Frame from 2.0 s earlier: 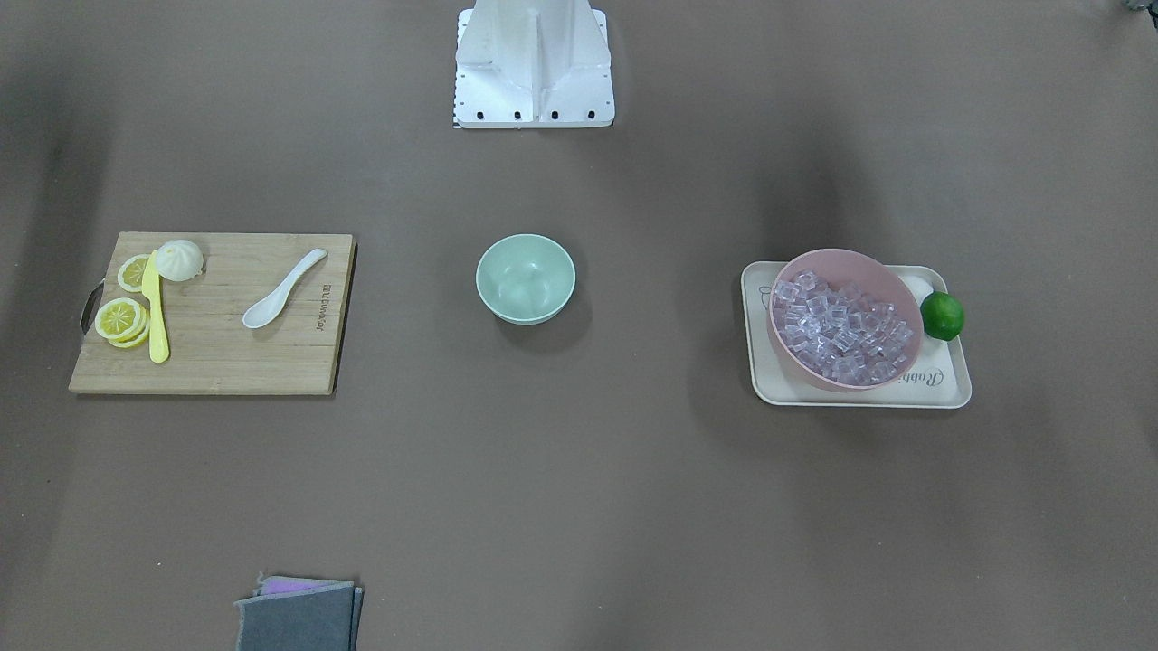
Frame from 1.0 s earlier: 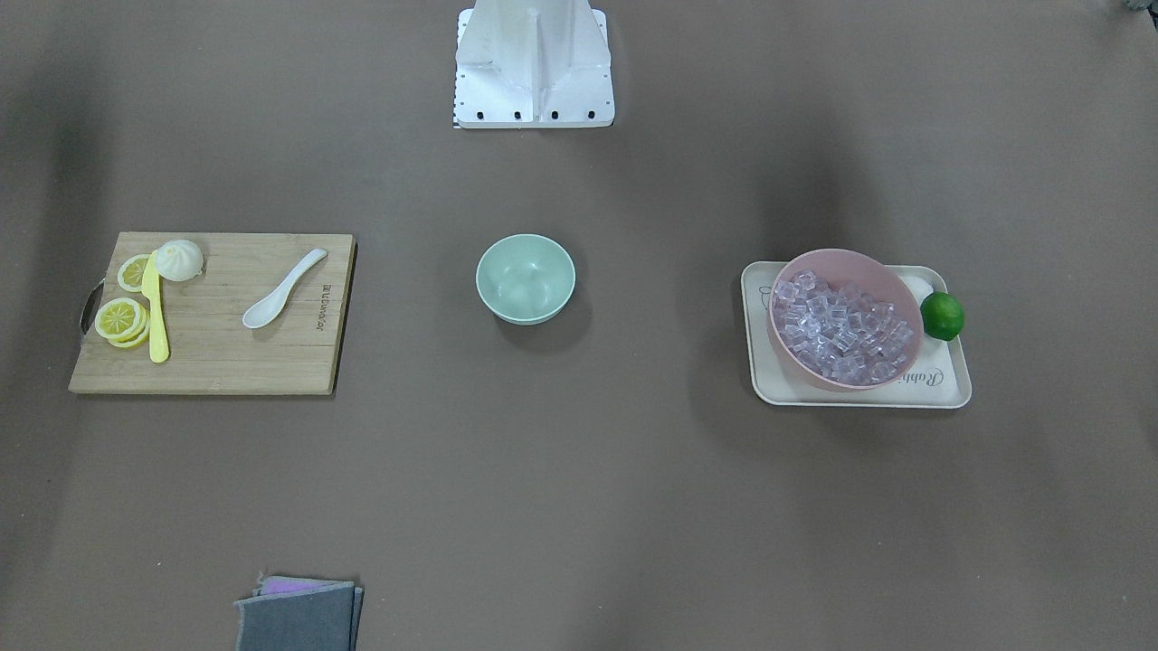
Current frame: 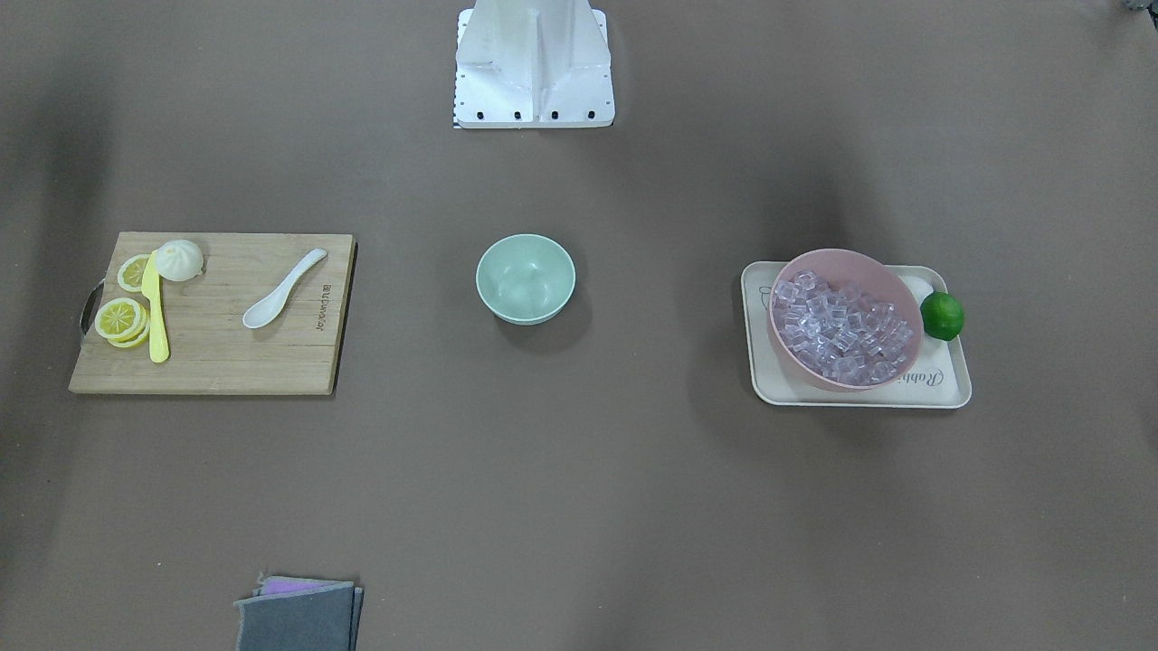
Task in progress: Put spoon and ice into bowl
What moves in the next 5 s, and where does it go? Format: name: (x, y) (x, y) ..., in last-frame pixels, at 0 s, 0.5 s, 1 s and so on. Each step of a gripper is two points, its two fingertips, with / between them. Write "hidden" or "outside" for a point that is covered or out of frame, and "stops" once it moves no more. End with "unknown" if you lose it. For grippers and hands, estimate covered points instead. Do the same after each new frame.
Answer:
robot's left gripper: outside outside/(1118, 284) (1018, 323)/(951, 292) (906, 333)/(842, 307) (869, 336)/(807, 313) (856, 340)/(797, 318) (845, 346)/(787, 325) (841, 347)/(791, 329) (827, 346)/(799, 335) (821, 343)/(801, 335) (812, 333)/(793, 325)
robot's right gripper: outside outside outside (23, 260)/outside (41, 267)/outside stops

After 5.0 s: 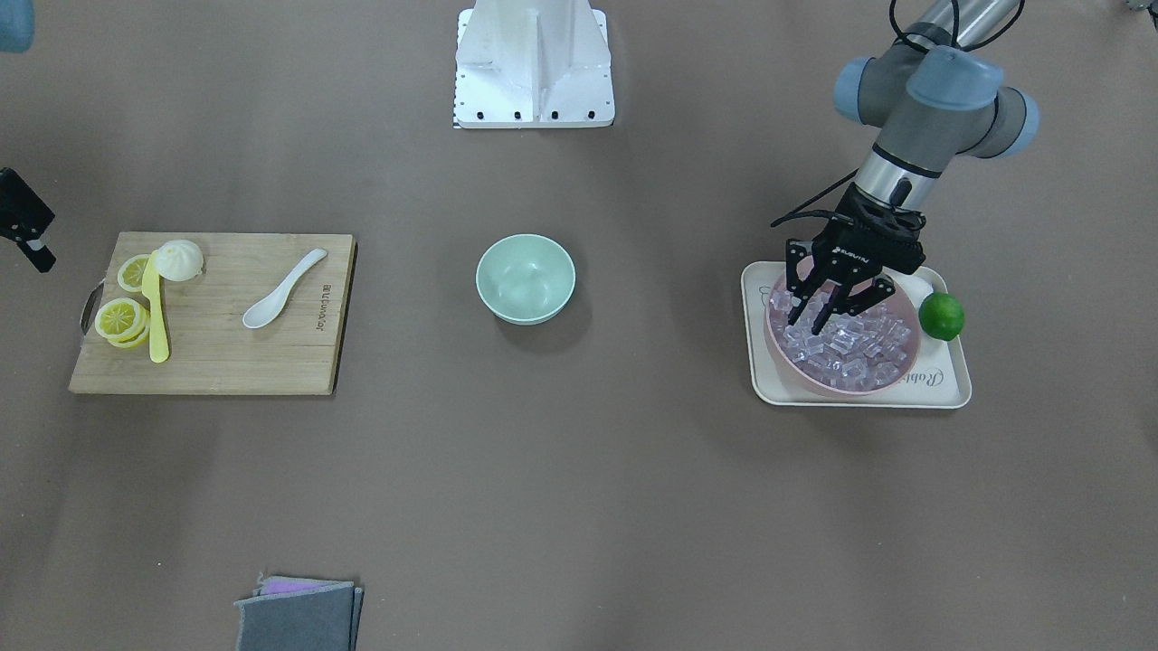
clear ice cube: (803, 325) (764, 317) (678, 298) (591, 278) (545, 275) (534, 285) (525, 293) stops
robot's left gripper: (811, 332)/(792, 324) (772, 328)/(752, 320) (661, 312)/(642, 304) (576, 287)/(558, 279) (558, 276)/(536, 266) (574, 261)/(514, 231) (695, 302)/(633, 274) (958, 343)/(887, 315) (1116, 352)/(1036, 324) stops
robot's right gripper: (47, 268)/outside (49, 268)/outside (51, 268)/outside (52, 268)/outside (53, 269)/outside (70, 269)/outside (146, 272)/(76, 267) (234, 271)/(172, 259) (299, 270)/(243, 255) (311, 280)/(277, 269) (307, 282)/(275, 272)

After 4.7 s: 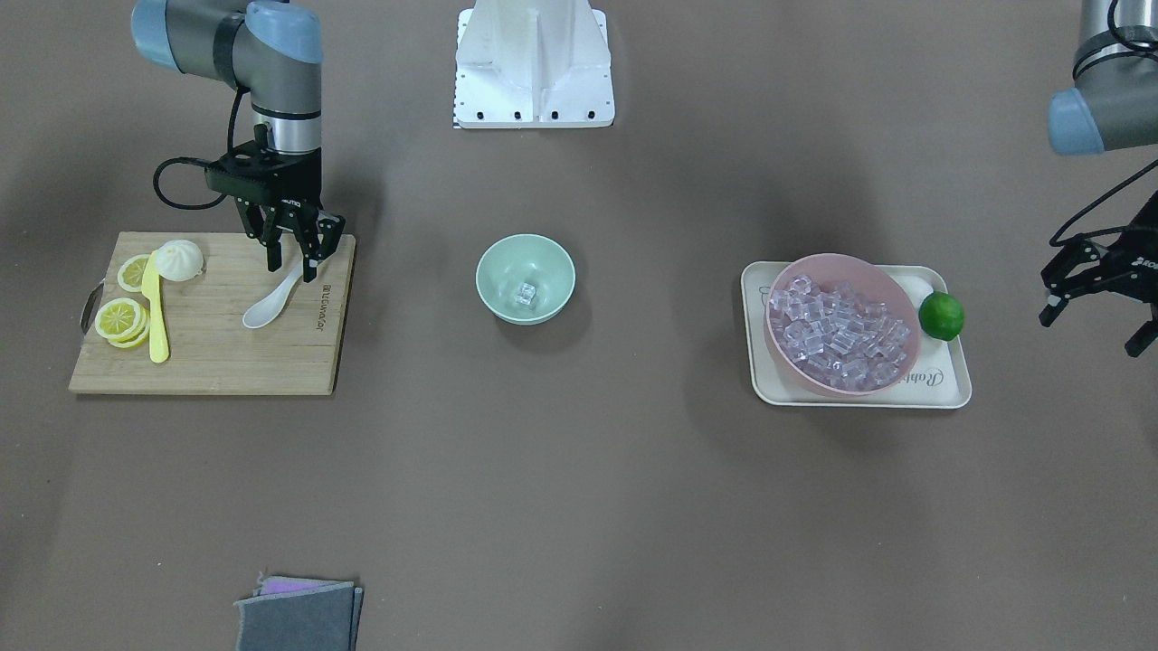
white ceramic spoon: (280, 293) (280, 296) (279, 298) (317, 287) (355, 275) (395, 264) (446, 262) (497, 260) (524, 265) stops
robot's left gripper: (1125, 353)/(1046, 325) (1124, 353)/(1045, 325) (1123, 353)/(1044, 326) (1123, 353)/(1044, 326) (1122, 354)/(1043, 326) (1123, 354)/(1043, 327) (1123, 354)/(1044, 327) (1124, 355)/(1044, 327) (1124, 355)/(1044, 328) (1124, 356)/(1046, 329) (1142, 330)/(1069, 308)
robot's right gripper: (308, 280)/(275, 270) (308, 283)/(276, 273) (302, 282)/(287, 277) (305, 277)/(294, 274) (345, 263)/(333, 261) (394, 246)/(382, 248) (451, 241)/(441, 245) (497, 241)/(488, 245) (524, 227)/(497, 239) (522, 231)/(461, 255) (402, 305)/(322, 318)

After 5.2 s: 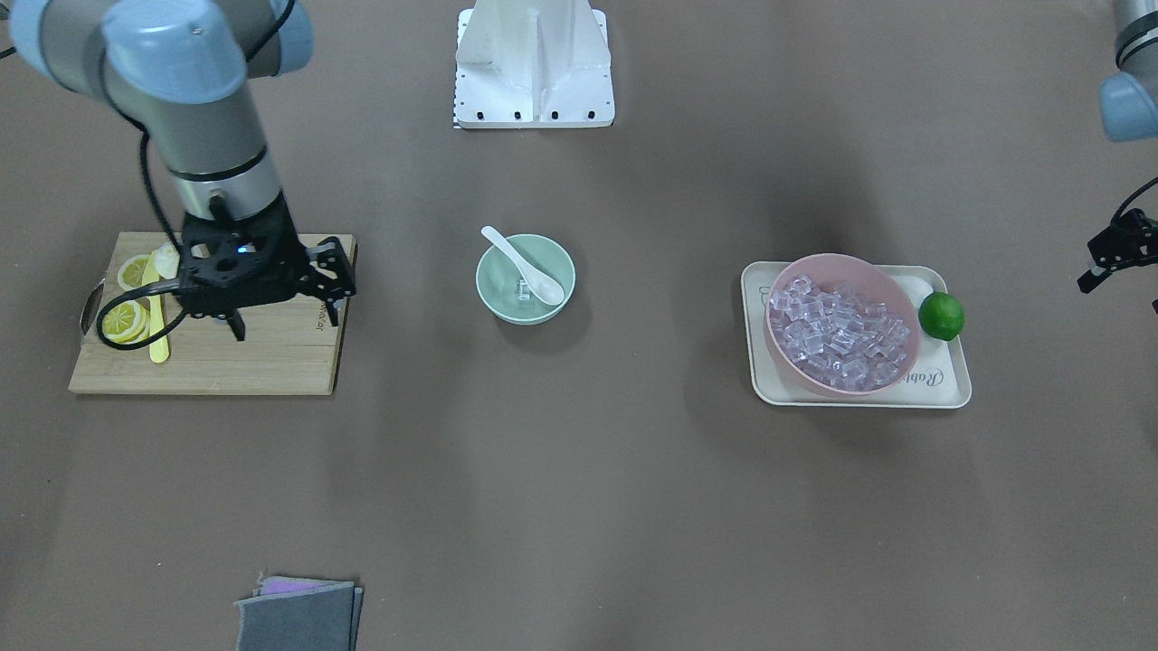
robot's left gripper: (1154, 313)/(1084, 291) outside outside outside outside outside outside stops
robot's right gripper: (338, 320)/(254, 334) (146, 331)/(49, 351) outside outside outside outside outside outside outside outside outside

